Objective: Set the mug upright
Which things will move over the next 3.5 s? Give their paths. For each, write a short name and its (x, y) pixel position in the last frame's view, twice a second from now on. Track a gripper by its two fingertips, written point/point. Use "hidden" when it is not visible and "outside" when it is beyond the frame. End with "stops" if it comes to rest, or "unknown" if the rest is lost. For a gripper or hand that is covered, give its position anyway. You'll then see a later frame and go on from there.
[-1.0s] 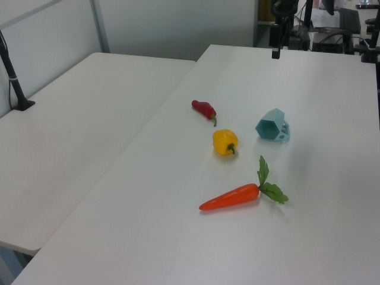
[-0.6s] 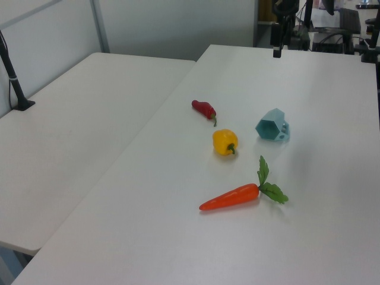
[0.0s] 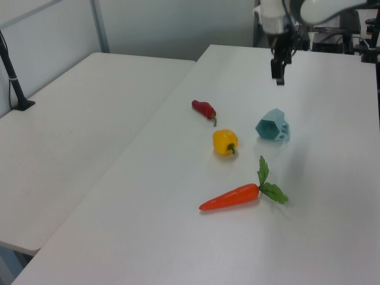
light blue faceted mug: (273, 125) (273, 125) (273, 125) hidden (286, 107) (284, 106) (271, 122) (270, 127)
gripper: (287, 62)/(280, 81) (281, 97)/(275, 121) (276, 111)/(270, 135) (282, 114)/(280, 124) (282, 99)/(282, 101) (283, 98)/(283, 100) (270, 121)/(269, 122) (274, 115)/(270, 120)

